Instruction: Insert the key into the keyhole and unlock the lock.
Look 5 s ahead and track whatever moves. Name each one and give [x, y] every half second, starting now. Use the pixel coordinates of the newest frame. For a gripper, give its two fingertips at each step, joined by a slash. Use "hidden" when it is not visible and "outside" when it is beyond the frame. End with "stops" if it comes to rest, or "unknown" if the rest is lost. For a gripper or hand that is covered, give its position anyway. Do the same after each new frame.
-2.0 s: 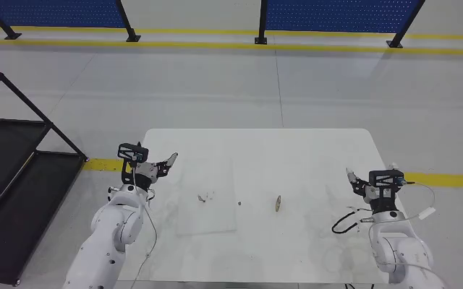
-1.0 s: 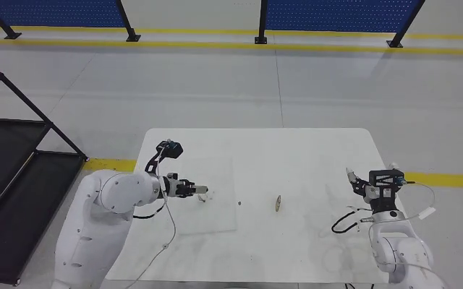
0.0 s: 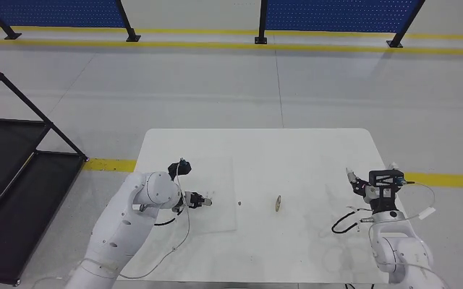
small silver key: hidden hidden [201, 199] [201, 199] [201, 199] [200, 198] [208, 190] [196, 191] [183, 191] stops
robot's left gripper: [177, 204]/[213, 202] [180, 200]/[215, 197] [194, 200]/[208, 199] [198, 199]/[206, 198] [200, 197]/[204, 197] [200, 196]/[200, 196] [210, 185]/[211, 185] [189, 190]/[189, 190] [181, 189]/[181, 189] stops
robot's right gripper: [344, 169]/[394, 167] [344, 169]/[394, 167] [344, 169]/[394, 167] [344, 169]/[394, 167] [344, 169]/[394, 167] [344, 169]/[394, 167] [344, 169]/[394, 167] [344, 169]/[394, 167] [344, 169]/[394, 167] [289, 189]/[328, 169] [271, 204]/[308, 189]

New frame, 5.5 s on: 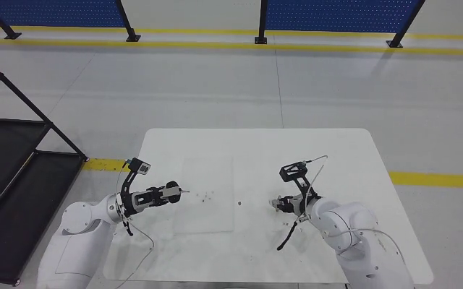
small silver key: [183, 191] [183, 191] [183, 191] [183, 191] [183, 191] [183, 191] [183, 191] [183, 191] [183, 191] [192, 195] [206, 202]
brass padlock: [278, 204] hidden hidden hidden [278, 204] [278, 204] [266, 208] [254, 212] [255, 212] [258, 211] [260, 210]
robot's right gripper: [268, 203]/[305, 191] [260, 211]/[299, 197] [257, 210]/[295, 201] [261, 206]/[285, 202] [269, 205]/[283, 203] [275, 204]/[276, 204] [263, 207]/[264, 208] [248, 215]/[248, 215] [249, 209]/[249, 209] [257, 211]/[257, 211] [258, 209]/[258, 209]

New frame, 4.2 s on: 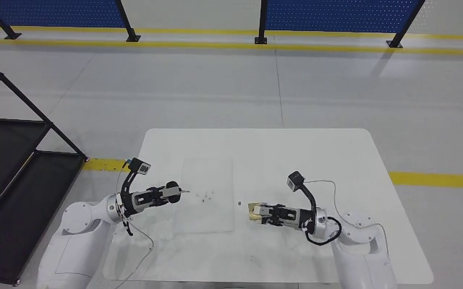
small silver key: [183, 191] [197, 198] [211, 205] [227, 204] [235, 204] [240, 204] [243, 205] [246, 206] [241, 204] [234, 202] [231, 202]
robot's left gripper: [181, 189]/[181, 189] [181, 189]/[181, 189] [205, 198]/[205, 198] [227, 202]/[227, 202] [229, 200]/[229, 200] [238, 200]/[238, 200] [244, 203]/[244, 203] [245, 203]/[245, 203] [246, 205]/[246, 205] [233, 200]/[233, 200] [230, 200]/[230, 200]

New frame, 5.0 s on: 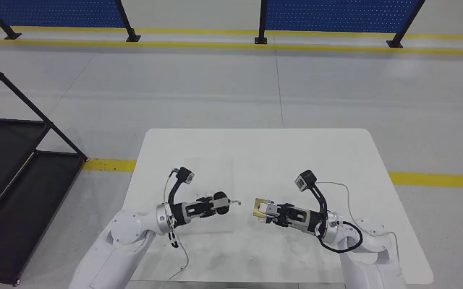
small silver key: [231, 202] [229, 191] [227, 181] [230, 182] [232, 187] [232, 201] [232, 210] [231, 212] [231, 213] [234, 215] [236, 215]
brass padlock: [263, 209] [263, 209] [263, 209] [263, 209] [260, 210] [255, 210] [252, 208] [252, 207] [253, 209] [252, 211] [251, 213]
robot's left gripper: [230, 200]/[230, 200] [223, 189]/[223, 190] [220, 177]/[220, 177] [231, 187]/[231, 188] [231, 187]/[232, 187] [231, 209]/[231, 210] [232, 216]/[232, 217] [229, 213]/[229, 213] [230, 217]/[230, 217] stops
robot's right gripper: [258, 209]/[258, 209] [258, 209]/[258, 209] [258, 209]/[258, 209] [258, 209]/[258, 209] [258, 209]/[258, 209] [252, 213]/[252, 213] [247, 209]/[247, 210] [249, 206]/[249, 207] [249, 210]/[249, 210] [248, 213]/[248, 213] [247, 216]/[247, 216]

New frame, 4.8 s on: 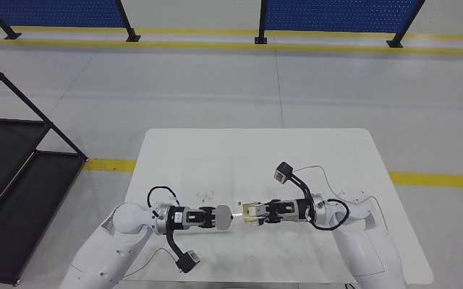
small silver key: [235, 215] [236, 215] [237, 215] [238, 215] [240, 215] [241, 213] [242, 208] stops
robot's left gripper: [233, 218]/[233, 218] [234, 219]/[234, 219] [236, 220]/[236, 220] [237, 217]/[237, 217] [240, 216]/[240, 216] [237, 213]/[240, 217] [209, 177]/[225, 223] [208, 174]/[223, 225] [220, 174]/[222, 218] [223, 175]/[220, 207] [224, 176]/[221, 208]

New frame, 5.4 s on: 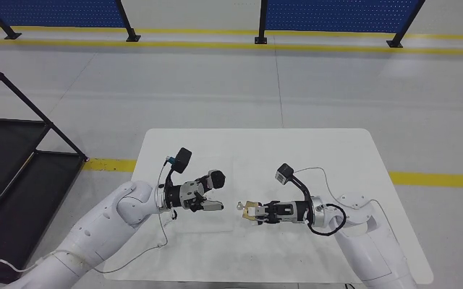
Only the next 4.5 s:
robot's left gripper: [224, 176]/[221, 208] [224, 177]/[223, 209] [226, 183]/[222, 197] [226, 202]/[219, 201] [230, 204]/[222, 200] [240, 204]/[227, 203] [238, 205]/[232, 208] [237, 205]/[236, 206] [241, 206]/[240, 207] [242, 206]/[242, 206]

